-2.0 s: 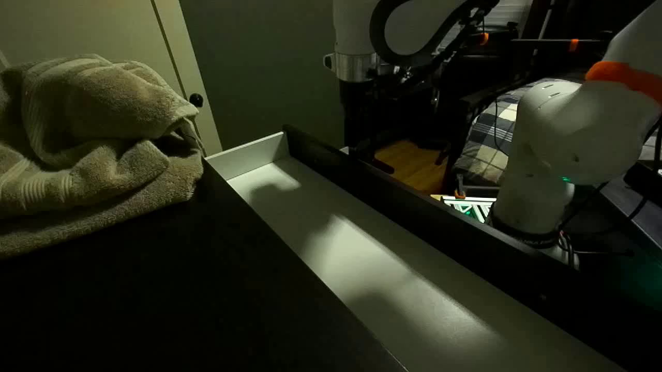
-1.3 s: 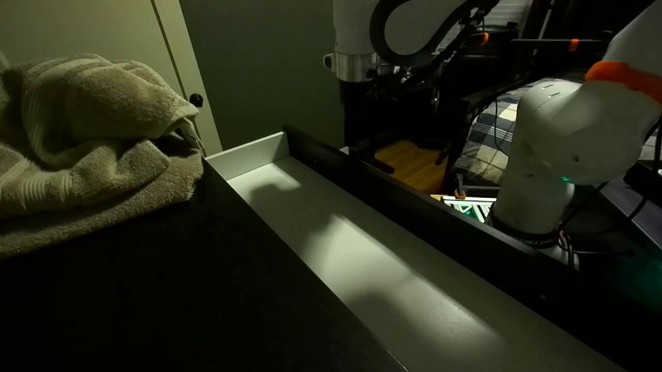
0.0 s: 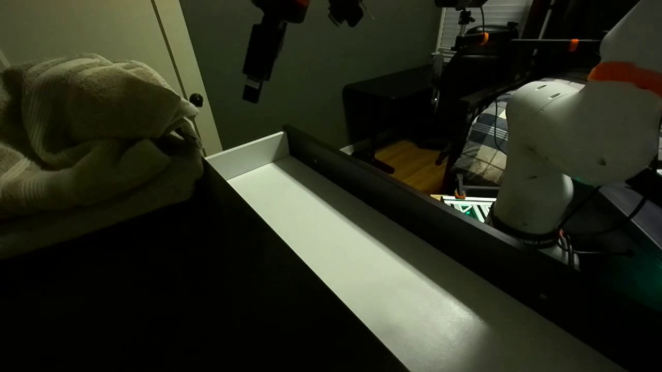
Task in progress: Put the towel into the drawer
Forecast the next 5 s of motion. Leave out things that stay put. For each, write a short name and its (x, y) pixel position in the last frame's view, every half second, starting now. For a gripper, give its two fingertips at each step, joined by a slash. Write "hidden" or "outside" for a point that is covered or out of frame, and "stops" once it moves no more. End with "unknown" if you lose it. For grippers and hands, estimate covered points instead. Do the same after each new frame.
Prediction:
beige towel: (91, 153) (91, 153) (91, 153) (91, 153) (91, 153) (92, 146) (141, 123) (188, 103) (209, 123) (230, 144) (251, 160)
gripper: (258, 79)/(248, 101) (205, 80)/(192, 107) (178, 67)/(161, 98) (149, 76)/(125, 112) (130, 108)/(112, 128) (116, 84)/(108, 91) outside outside outside (297, 93)/(299, 96) (338, 122)/(346, 123)

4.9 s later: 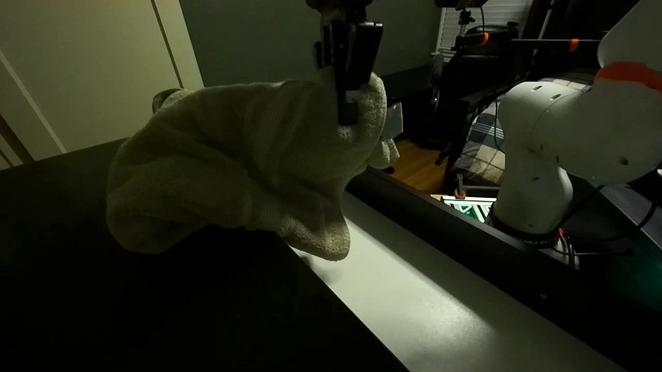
beige towel: (252, 160) (245, 159) (292, 183) (291, 185) (300, 191) (312, 204) (329, 217) (338, 224) stops
gripper: (341, 123)/(347, 124) (255, 57)/(269, 65) (188, 27)/(194, 61) (219, 103)/(226, 136) (273, 157)/(277, 166) (323, 183)/(323, 183) (358, 206)/(358, 206) (363, 213)/(364, 214) (318, 171)/(321, 180) (301, 112)/(300, 133) (292, 101)/(288, 122)

